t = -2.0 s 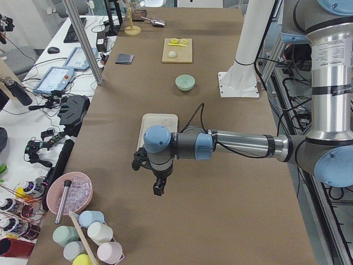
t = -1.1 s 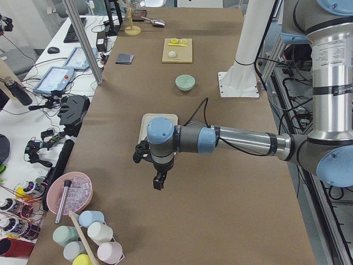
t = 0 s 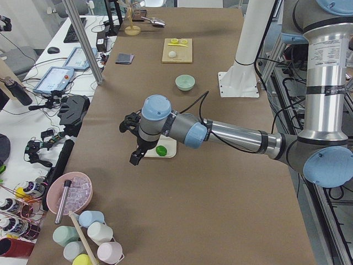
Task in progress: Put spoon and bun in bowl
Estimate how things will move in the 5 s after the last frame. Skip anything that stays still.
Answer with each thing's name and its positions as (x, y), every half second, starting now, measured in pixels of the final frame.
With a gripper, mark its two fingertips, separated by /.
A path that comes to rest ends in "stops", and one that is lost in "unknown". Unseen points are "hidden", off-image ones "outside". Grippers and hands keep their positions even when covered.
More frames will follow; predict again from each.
white spoon: hidden hidden hidden (156, 139) (156, 139) (156, 139) (156, 139) (156, 138) (156, 132) (157, 120) (162, 96)
robot's left gripper: (136, 163)/(149, 148) (141, 153)/(150, 139) (143, 148)/(150, 133) (142, 142)/(146, 128) (142, 136)/(144, 126) (148, 139)/(150, 130) (154, 141)/(155, 134) (155, 140)/(156, 135) (155, 137)/(156, 134) (155, 122)/(155, 120) (161, 95)/(160, 92)
robot's right gripper: outside (178, 10)/(176, 6) (175, 31)/(174, 26) (175, 42)/(176, 37) (175, 47)/(176, 41) stops

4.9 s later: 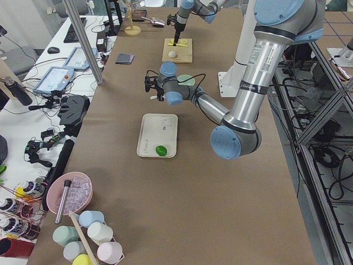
white spoon: (159, 98) (172, 86) (179, 79) (179, 80) (179, 82) hidden hidden (179, 82) stops
white round bun: (172, 54) (172, 54) (172, 54) (172, 54) (172, 54) (172, 54) (172, 54) (172, 55) (171, 56) (170, 57) (176, 66)
robot's left gripper: (159, 99)/(158, 97) (171, 82)/(171, 80) (180, 78)/(180, 76) (181, 79)/(181, 74) (180, 83)/(180, 72) (169, 101)/(171, 88) (158, 131)/(164, 118) (155, 141)/(162, 127) stops
robot's right gripper: (174, 47)/(176, 41) (174, 47)/(176, 41) (175, 47)/(176, 41) (175, 47)/(176, 41) (175, 48)/(176, 41) (175, 49)/(176, 43) (173, 52)/(173, 46) (171, 57)/(171, 52) (171, 57)/(171, 54) (170, 59)/(170, 58) (176, 68)/(176, 67)

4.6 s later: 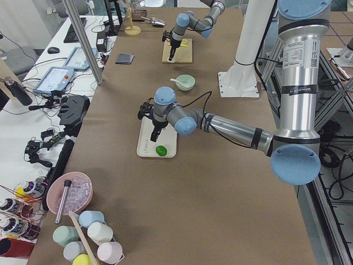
white round bun: (172, 59) (177, 68) (183, 77) (188, 83) stops
robot's left gripper: (155, 140)/(161, 127) (155, 141)/(161, 128) (154, 142)/(161, 129) (154, 143)/(161, 130) (156, 165)/(161, 151) (157, 185)/(163, 170) (162, 196)/(169, 178) (165, 195)/(171, 176) stops
robot's right gripper: (170, 62)/(171, 60) (179, 70)/(179, 69) (186, 75)/(186, 73) (184, 74)/(185, 68) (172, 65)/(174, 58) (165, 51)/(165, 45) (165, 28)/(163, 22) (174, 11)/(173, 5) (182, 6)/(181, 1) (186, 8)/(186, 4) (186, 9)/(186, 5)

